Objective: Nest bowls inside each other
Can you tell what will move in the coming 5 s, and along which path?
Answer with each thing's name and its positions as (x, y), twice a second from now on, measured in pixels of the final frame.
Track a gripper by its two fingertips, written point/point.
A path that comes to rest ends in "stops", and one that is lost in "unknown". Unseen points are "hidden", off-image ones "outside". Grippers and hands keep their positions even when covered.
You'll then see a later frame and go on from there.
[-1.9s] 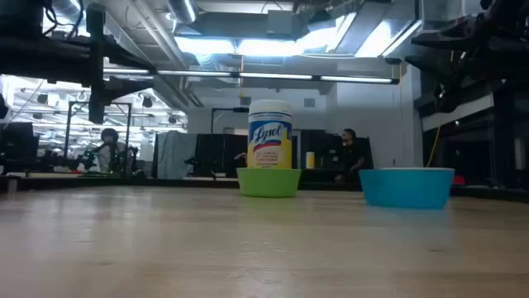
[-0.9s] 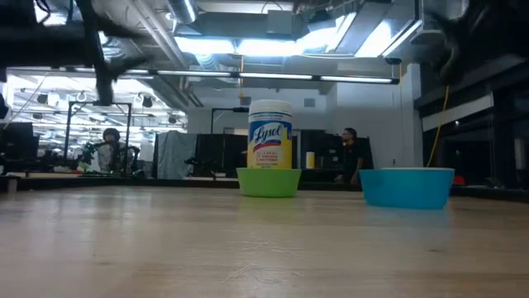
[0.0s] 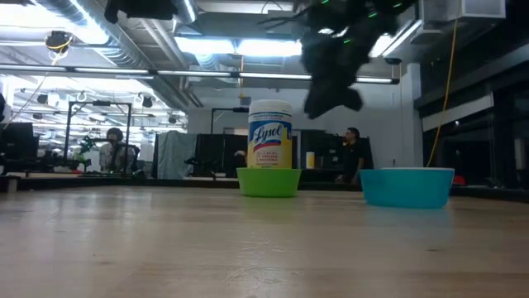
green bowl: (269, 182) (269, 182) (269, 182) (269, 182) (291, 159) (337, 136) (402, 135) (387, 129) (387, 131) (404, 140) (414, 157)
right gripper: (309, 118)/(314, 116) (296, 164)/(303, 166) (294, 170)/(302, 173) (294, 175)/(301, 177) (307, 152)/(311, 154) (345, 127)/(348, 129) (410, 127)/(413, 129) (401, 123)/(405, 126) (405, 128)/(409, 132) (424, 138)/(428, 142) (432, 151)/(438, 153)

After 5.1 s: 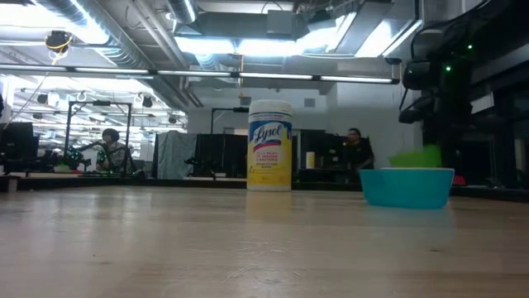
blue bowl: (407, 188) (407, 188) (407, 188) (389, 169) (358, 136) (380, 129) (415, 145) (422, 148) hidden hidden hidden
right gripper: (433, 154)/(440, 156) (382, 130)/(396, 140) (418, 168)/(431, 172) (413, 167)/(423, 168) (382, 138)/(386, 141) (402, 134)/(405, 138) (436, 150)/(442, 153) (444, 152)/(450, 155) outside outside outside

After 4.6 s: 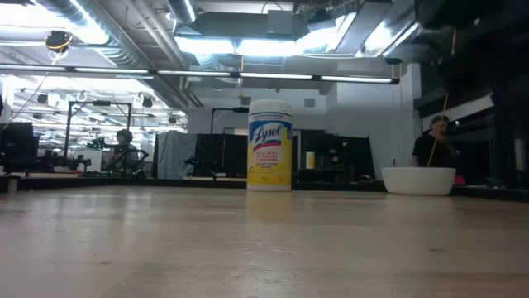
purple bowl: hidden hidden hidden (438, 143) (385, 120) (399, 131) (409, 145) (413, 158) (415, 171) stops
right gripper: outside outside outside (440, 133)/(451, 136) (406, 116)/(410, 121) (419, 130)/(423, 134) (427, 147)/(432, 151) (392, 130)/(401, 140) (346, 104)/(360, 123) outside outside

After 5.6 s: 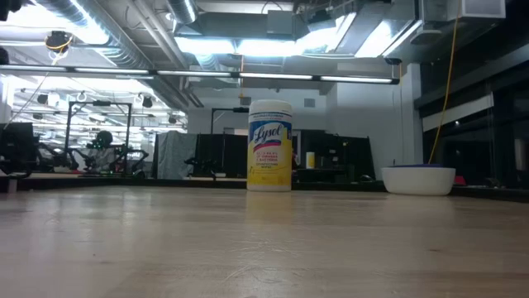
red bowl: hidden hidden hidden (179, 58) (220, 54) (253, 49) (258, 46) (264, 43) (285, 56) (307, 68) (333, 80)
left gripper: outside outside outside (164, 54)/(162, 60) (203, 52)/(200, 57) (236, 48)/(232, 53) (245, 42)/(241, 47) (253, 36)/(250, 41) outside outside outside
right gripper: outside outside outside outside outside (293, 13)/(302, 15) (290, 18)/(296, 19) (287, 22)/(290, 23) (304, 37)/(308, 47) (322, 51)/(327, 70) (345, 64)/(351, 91)

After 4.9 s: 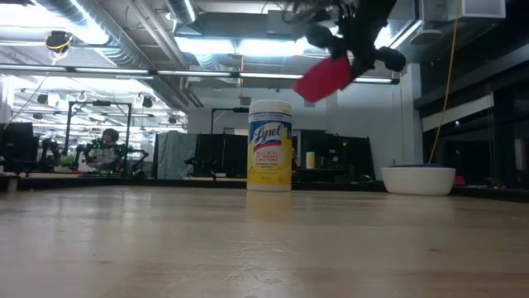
red bowl: (324, 79) (370, 86) (412, 116) (424, 134) (419, 155) (415, 172) stops
left gripper: outside outside outside outside outside outside outside outside (165, 34)/(166, 39) (154, 67)/(155, 73) (152, 77)/(153, 82)
right gripper: (336, 62)/(341, 89) (380, 74)/(388, 103) (422, 105)/(424, 135) (430, 124)/(439, 156) (416, 140)/(437, 161) (406, 152)/(435, 166) outside outside (411, 44)/(411, 49) (414, 70)/(413, 75) (413, 70)/(413, 76)

